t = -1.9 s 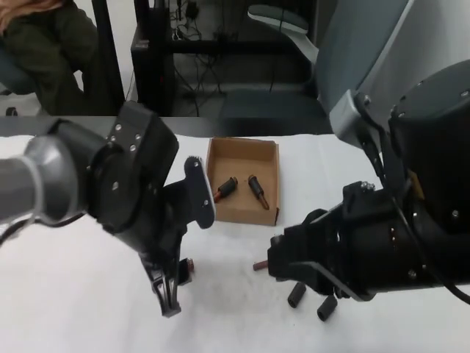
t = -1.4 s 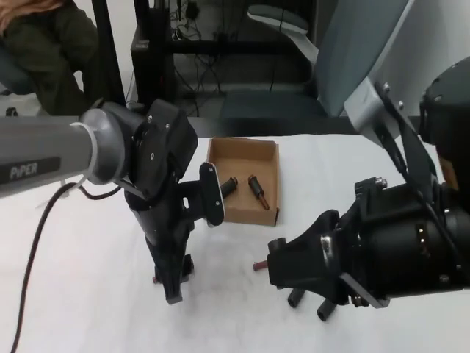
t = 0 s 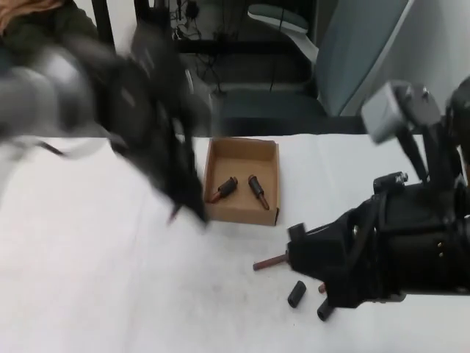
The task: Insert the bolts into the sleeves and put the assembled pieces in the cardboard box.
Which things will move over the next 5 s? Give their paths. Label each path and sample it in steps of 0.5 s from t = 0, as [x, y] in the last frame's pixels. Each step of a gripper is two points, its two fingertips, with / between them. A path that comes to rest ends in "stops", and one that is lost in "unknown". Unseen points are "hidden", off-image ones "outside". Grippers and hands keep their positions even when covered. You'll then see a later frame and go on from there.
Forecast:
rusty bolt: [179, 204] [193, 186] [206, 168] [217, 153] [219, 148] [215, 142] [237, 169] [266, 204] [260, 203] [254, 203] [250, 203]
black sleeve: [299, 238] [271, 224] [243, 210] [221, 197] [222, 187] [218, 179] [239, 187] [265, 199] [259, 200] [254, 201] [249, 203]
left gripper: [190, 197]/[186, 189] [203, 176]/[194, 167] [215, 155]/[203, 145] [225, 137]/[210, 128] [227, 134]/[211, 125] [225, 128]/[207, 120] [187, 77]/[166, 67] [140, 15]/[117, 4] [149, 84]/[132, 74] [159, 154]/[147, 144] [167, 210]/[160, 201]
right gripper: [292, 253]/[303, 240] [265, 236]/[276, 223] [238, 218]/[249, 207] [216, 203]/[227, 193] [216, 194]/[229, 184] [213, 185]/[225, 175] [233, 193]/[246, 183] [259, 205]/[272, 195] [253, 195]/[257, 182] [248, 184]/[242, 169] [247, 153]/[233, 135]

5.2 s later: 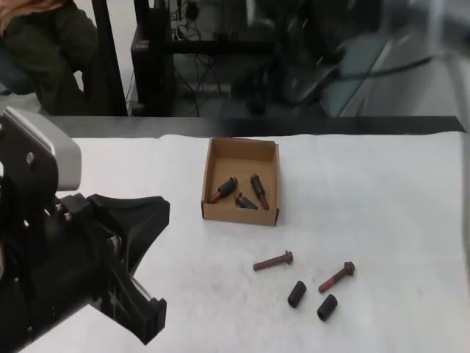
black sleeve: [297, 294] [297, 294] [297, 294] [297, 294] [297, 294] hidden [291, 268] [283, 229] hidden hidden hidden
left gripper: [167, 210]/[160, 201] [203, 252]/[191, 235] [296, 232]/[279, 210] [294, 262]/[274, 241] [294, 293]/[272, 270] [298, 308]/[280, 288] [295, 275]/[285, 265] [241, 166]/[231, 155] [173, 63]/[163, 48] outside outside
right gripper: [256, 107]/[238, 88] [270, 94]/[278, 79] [405, 109]/[410, 93] [406, 135]/[411, 120] [407, 151]/[411, 135] [405, 152]/[410, 136] [399, 176]/[404, 160] [362, 225]/[359, 207] [334, 261]/[304, 230] [366, 283]/[323, 233] [359, 296]/[323, 249]

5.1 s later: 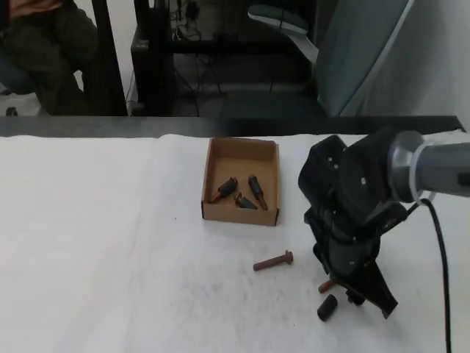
black sleeve: hidden hidden [177, 132] [223, 176] [259, 201] [258, 177] [258, 176] [258, 173] [258, 170] [256, 168] hidden
rusty bolt: [337, 277] [349, 281] hidden [278, 113] [283, 117] [256, 137] [272, 121] [270, 122] [264, 130] [258, 140] hidden
black sleeve: [327, 307] [334, 329] stops
left gripper: outside outside [186, 149]/[170, 140] [230, 190]/[216, 181] [264, 210]/[252, 202] [264, 188]/[250, 180] [264, 187]/[250, 179] [264, 184]/[251, 176] [263, 181]/[250, 173] [261, 178]/[249, 171] [246, 151]/[233, 145]
right gripper: [355, 299]/[321, 253] [352, 284]/[342, 275] outside [272, 119]/[286, 108] [275, 121]/[289, 111] [248, 140]/[262, 131] [267, 128]/[280, 118] [263, 128]/[277, 119] [258, 134]/[272, 125] [244, 144]/[268, 131] [299, 118]/[330, 96]

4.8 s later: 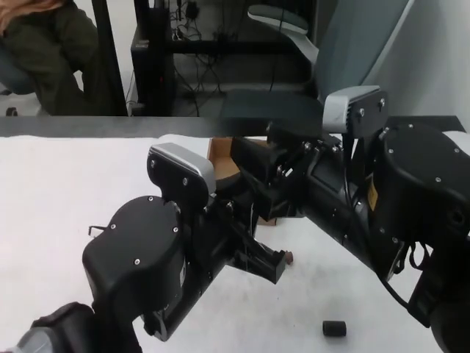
black sleeve: hidden [216, 105] [227, 149] [237, 184] stops
rusty bolt: hidden [215, 110] [226, 154] [235, 188] stops
black sleeve: [334, 329] [334, 329] [334, 329] [334, 329] [334, 329] [334, 329] [334, 329] [334, 329] [334, 329] [336, 329] [357, 313]
left gripper: [261, 179]/[249, 171] [222, 110]/[209, 104] [233, 153]/[222, 147] [240, 183]/[229, 177] [234, 158]/[220, 151] [228, 133]/[211, 126] [224, 121]/[206, 114] [225, 130]/[206, 123] [225, 139]/[206, 132] [226, 139]/[207, 132] [234, 168]/[218, 157]
right gripper: [234, 147]/[273, 129] [397, 74]/[416, 48] [363, 176]/[374, 158] [338, 265]/[342, 251] [352, 299]/[350, 279] [366, 332]/[359, 307] [369, 350]/[360, 323] [355, 346]/[350, 321] [341, 341]/[339, 320] [338, 340]/[338, 320] [355, 325]/[359, 307]

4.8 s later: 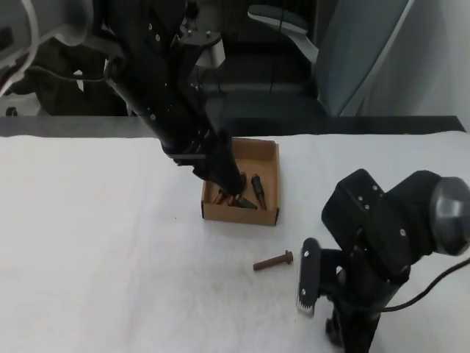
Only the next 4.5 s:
black sleeve: [337, 329] [386, 289] [428, 255] [424, 257] [420, 259] [411, 258] [397, 254] [359, 252] [298, 250] [275, 219]
rusty bolt: [274, 261] [274, 261] [274, 261] [274, 261] [274, 261] [277, 238] [285, 179] [281, 139] [268, 156] [259, 182]
left gripper: [226, 137]/[208, 130] [245, 215]/[232, 196] [263, 282]/[255, 253] [270, 276]/[263, 254] [278, 269]/[272, 254] [286, 238]/[279, 227] [294, 170]/[282, 159] [288, 121]/[272, 111] [275, 139]/[257, 129] [269, 166]/[251, 154]
right gripper: [338, 339]/[339, 321] [381, 304]/[390, 287] [417, 273]/[433, 258] [414, 275]/[430, 259] [410, 277]/[426, 260] [402, 276]/[418, 259] [386, 270]/[403, 253] [349, 268]/[367, 252] [289, 264]/[306, 248] [267, 231]/[283, 217]

